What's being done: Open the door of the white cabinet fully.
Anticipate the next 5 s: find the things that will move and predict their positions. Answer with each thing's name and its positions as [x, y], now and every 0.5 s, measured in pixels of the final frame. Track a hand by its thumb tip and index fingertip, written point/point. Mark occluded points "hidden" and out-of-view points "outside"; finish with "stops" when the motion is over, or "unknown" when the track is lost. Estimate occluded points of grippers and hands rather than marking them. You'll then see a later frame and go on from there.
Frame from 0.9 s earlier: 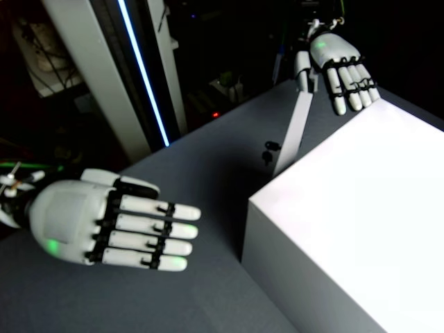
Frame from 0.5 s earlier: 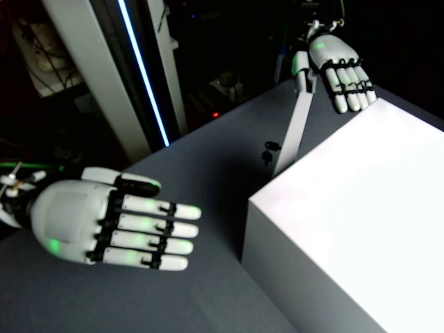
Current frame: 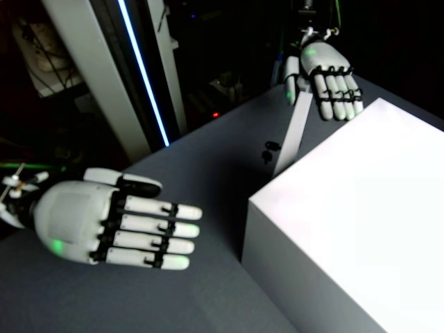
white cabinet door: [284, 160] [284, 160] [273, 160] [262, 160] [245, 162] [239, 165] [223, 173] [212, 180] [203, 186] [195, 193] [195, 193]
left robot hand: [161, 189]/[201, 214] [161, 189]/[201, 214] [161, 191]/[202, 215] [162, 192]/[202, 216] [162, 192]/[202, 216] [162, 192]/[201, 216] [162, 195]/[201, 219] [162, 197]/[201, 221] [164, 198]/[201, 223] [165, 198]/[202, 223] [155, 205]/[192, 230]
right robot hand: [291, 103]/[328, 119] [287, 113]/[318, 129] [276, 112]/[303, 131] [266, 111]/[288, 133] [249, 118]/[260, 140] [236, 121]/[243, 142] [222, 125]/[223, 144] [209, 131]/[205, 148] [196, 138]/[187, 152] [223, 121]/[217, 147] [283, 109]/[307, 119]

